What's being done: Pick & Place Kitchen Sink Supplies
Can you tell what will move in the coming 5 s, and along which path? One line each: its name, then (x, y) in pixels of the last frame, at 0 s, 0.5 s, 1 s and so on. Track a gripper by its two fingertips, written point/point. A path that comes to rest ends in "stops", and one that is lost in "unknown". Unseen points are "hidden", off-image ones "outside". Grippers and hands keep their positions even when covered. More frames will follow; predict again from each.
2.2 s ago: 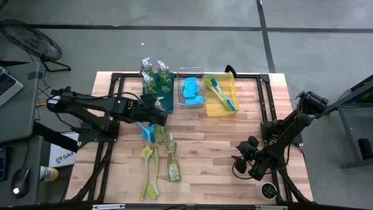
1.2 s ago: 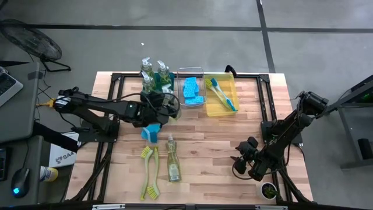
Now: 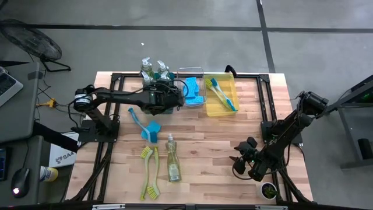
robot's left gripper: (159, 78)/(170, 80) (159, 79)/(171, 81) (159, 80)/(171, 83) (156, 75)/(168, 79) (161, 90)/(171, 95) (158, 112)/(168, 119) (140, 120)/(148, 129) (141, 122)/(143, 134) (144, 122)/(146, 133) (146, 123)/(148, 135) (148, 128)/(149, 134)

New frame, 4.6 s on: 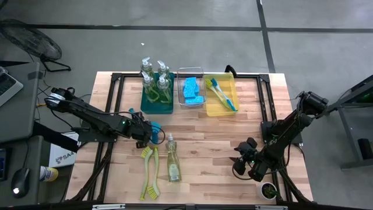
blue dish brush: (143, 126) (145, 126) (146, 126) (147, 126) (148, 126) (149, 126) (149, 126) (149, 126) (149, 126) (149, 124) (154, 122)
blue sponge: (152, 130) (153, 130) (154, 130) (155, 130) (156, 129) (157, 128) (157, 128) (157, 128) (157, 128) (156, 126) (156, 123)
robot's left gripper: (147, 123)/(149, 135) (148, 128)/(149, 134) (150, 129)/(150, 133) (151, 130)/(151, 132) (153, 132)/(153, 132) (154, 131)/(154, 133) (152, 126)/(151, 133) (148, 123)/(148, 130) (147, 123)/(146, 130) (147, 126)/(147, 127) (148, 127)/(148, 128)

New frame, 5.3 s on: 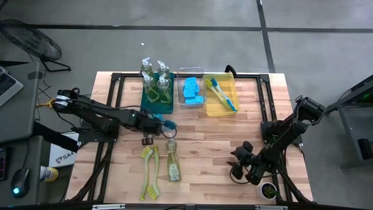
blue dish brush: (157, 122) (166, 131) (175, 135) (185, 139) (194, 140) (202, 142) (206, 142) (211, 135) (217, 116) (227, 91) (225, 83)
robot's left gripper: (153, 126)/(154, 127) (161, 134)/(161, 136) (176, 136)/(177, 137) (190, 138)/(190, 140) (203, 140)/(203, 141) (212, 142)/(212, 144) (212, 144)/(213, 146) (211, 139)/(212, 145) (201, 126)/(205, 133) (199, 117)/(202, 123) (206, 115)/(208, 121)
robot's right gripper: (227, 161)/(230, 153) (225, 163)/(228, 154) (222, 167)/(224, 158) (216, 173)/(216, 162) (208, 163)/(209, 152) (203, 150)/(205, 140) (203, 149)/(205, 144) (204, 148)/(205, 145) (215, 133)/(217, 131) (233, 112)/(234, 110) (232, 102)/(234, 100)

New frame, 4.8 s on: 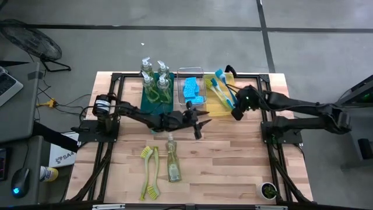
blue dish brush: (226, 84) (223, 82) (223, 85) (220, 92) (221, 92) (222, 92) (222, 92) (223, 92) stops
yellow plastic tray: (221, 94) (224, 95) (226, 96) stops
robot's left gripper: (209, 113)/(211, 120) (203, 114)/(206, 120) (202, 115)/(204, 121) stops
robot's right gripper: (233, 105)/(235, 103) (234, 101)/(236, 99) (238, 103)/(240, 101) (238, 104)/(240, 101) (239, 98)/(242, 95) (226, 99)/(229, 93) (225, 102)/(228, 93) (228, 96)/(229, 94) (232, 93)/(233, 91) (234, 94)/(235, 92) (231, 96)/(232, 94)

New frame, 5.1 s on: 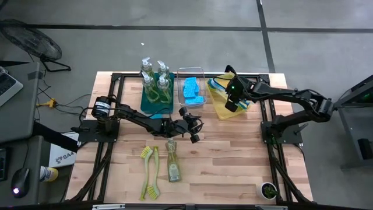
robot's left gripper: (201, 117)/(203, 123) (201, 117)/(203, 123) (201, 117)/(203, 123) (201, 117)/(203, 123) (202, 120)/(204, 126) (203, 126)/(206, 131) (190, 133)/(195, 136) (176, 139)/(184, 141) (171, 137)/(180, 139) (171, 138)/(180, 140) (172, 135)/(180, 137)
robot's right gripper: (230, 96)/(232, 94) (230, 97)/(231, 95) (230, 98)/(231, 95) (229, 96)/(235, 88) (233, 105)/(238, 98) (234, 126)/(236, 117) (228, 149)/(231, 138) (222, 163)/(225, 152) (220, 166)/(223, 156) stops

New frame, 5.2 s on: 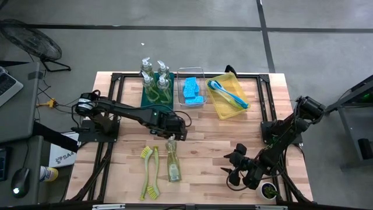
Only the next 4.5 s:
robot's left gripper: (170, 135)/(179, 137) (165, 137)/(177, 139) (165, 141)/(179, 143) (165, 144)/(179, 145) (166, 144)/(175, 144) (166, 145)/(174, 146) (163, 146)/(177, 147) (164, 147)/(176, 147) stops

